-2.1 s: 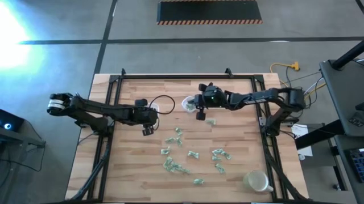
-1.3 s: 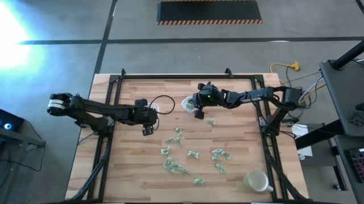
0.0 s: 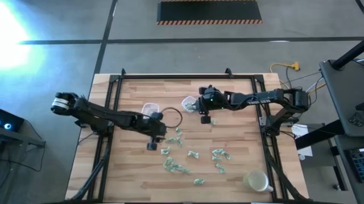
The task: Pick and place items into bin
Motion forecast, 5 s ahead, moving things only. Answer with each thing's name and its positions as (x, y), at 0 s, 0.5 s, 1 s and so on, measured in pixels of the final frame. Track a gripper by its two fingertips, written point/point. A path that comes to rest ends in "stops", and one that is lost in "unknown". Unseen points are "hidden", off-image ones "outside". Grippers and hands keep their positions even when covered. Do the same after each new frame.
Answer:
robot's left gripper: (167, 133)/(166, 138) (170, 137)/(169, 142) (170, 138)/(170, 142) (170, 139)/(170, 140) (171, 128)/(171, 128) (152, 112)/(152, 113) (149, 113)/(149, 113) (148, 112)/(149, 116) stops
robot's right gripper: (193, 109)/(193, 106) (194, 109)/(194, 107) (194, 109)/(194, 107) (194, 109)/(194, 107) (194, 110)/(194, 107) (195, 110)/(195, 108) (195, 110)/(195, 108) (195, 110)/(195, 108) (208, 117)/(208, 115) (208, 122)/(209, 119) (210, 124)/(211, 120)

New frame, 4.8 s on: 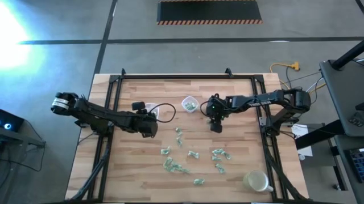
green wrapped candy: (211, 121) (211, 121) (211, 121) (210, 120) (207, 117) (197, 111) (191, 105) stops
robot's left gripper: (149, 113)/(151, 118) (150, 114)/(151, 119) (150, 114)/(151, 119) (150, 115)/(151, 120) (150, 115)/(151, 120) (150, 115)/(151, 120) (150, 115)/(151, 120) (150, 115)/(151, 120) (151, 114)/(152, 120) (166, 122)/(166, 128) (177, 128)/(176, 133)
robot's right gripper: (209, 123)/(210, 119) (209, 124)/(210, 120) (210, 124)/(210, 121) (211, 122)/(211, 121) (207, 119)/(207, 119) (197, 112)/(197, 112) (190, 104)/(190, 103) (190, 102)/(190, 102) (191, 103)/(191, 99) (200, 109)/(200, 106) (209, 114)/(209, 112)

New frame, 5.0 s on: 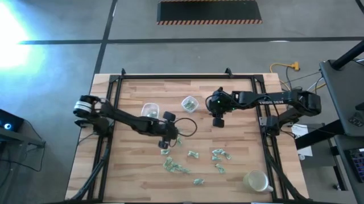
green wrapped candy: (179, 131) hidden hidden (179, 131) hidden hidden (151, 120) (150, 121) hidden hidden hidden
robot's left gripper: (177, 128)/(176, 133) (180, 127)/(179, 132) (179, 125)/(178, 130) (177, 127)/(177, 129) (173, 121)/(173, 121) (155, 112)/(155, 112) (151, 112)/(151, 113) (151, 112)/(152, 117) stops
robot's right gripper: (209, 114)/(209, 112) (209, 114)/(209, 112) (209, 114)/(209, 112) (209, 114)/(209, 112) (209, 115)/(209, 113) (209, 114)/(209, 112) (209, 115)/(209, 112) (208, 114)/(208, 112) (200, 126)/(200, 123) (201, 139)/(200, 137) (197, 154)/(196, 152)

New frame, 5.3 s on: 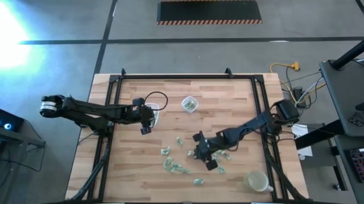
green wrapped candy: (193, 154) (193, 154) (193, 154) (193, 154) (192, 154) (191, 143) (189, 113) (189, 103) stops
robot's left gripper: (152, 112)/(153, 118) (152, 112)/(153, 118) (152, 112)/(153, 118) (152, 112)/(153, 118) (152, 112)/(153, 118) (152, 112)/(153, 118) (152, 112)/(153, 118) (152, 112)/(153, 118) (152, 112)/(153, 118) (152, 112)/(153, 119) (158, 120)/(158, 127)
robot's right gripper: (195, 158)/(194, 156) (194, 157)/(192, 152) (193, 158)/(191, 151) (193, 156)/(192, 151) (192, 153)/(192, 153) (189, 144)/(189, 144) (190, 109)/(190, 109) (191, 102)/(191, 102) (190, 103)/(190, 102) (190, 105)/(190, 100) (192, 108)/(192, 104)

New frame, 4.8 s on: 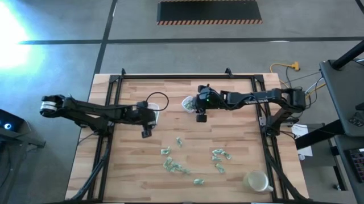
green wrapped candy: (166, 151) (166, 151) (166, 151) hidden hidden hidden hidden hidden (152, 117) stops
robot's left gripper: (155, 117)/(156, 123) (161, 128)/(161, 135) (166, 139)/(165, 146) (169, 145)/(168, 152) (167, 147)/(166, 152) (168, 149)/(168, 149) (164, 126)/(165, 127) (151, 116)/(152, 116) (150, 115)/(151, 116) stops
robot's right gripper: (191, 107)/(191, 103) (194, 109)/(194, 106) (194, 111)/(194, 108) (195, 112)/(195, 108) (195, 112)/(195, 109) (195, 112)/(195, 109) (195, 111)/(195, 109) (195, 111)/(195, 109) (195, 111)/(195, 109) (192, 121)/(192, 119) (189, 139)/(187, 136)

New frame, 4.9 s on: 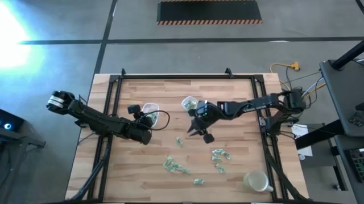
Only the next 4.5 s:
green wrapped candy: (179, 142) (179, 142) (179, 142) (179, 142) (180, 141) (183, 140) hidden (188, 109) (190, 105) (190, 104)
robot's right gripper: (190, 136)/(188, 133) (185, 143)/(183, 137) (179, 145)/(176, 139) (180, 145)/(177, 139) (181, 143)/(179, 139) (182, 141)/(182, 140) (186, 135)/(186, 134) (188, 112)/(188, 112) (191, 103)/(191, 102) (190, 103)/(190, 101)

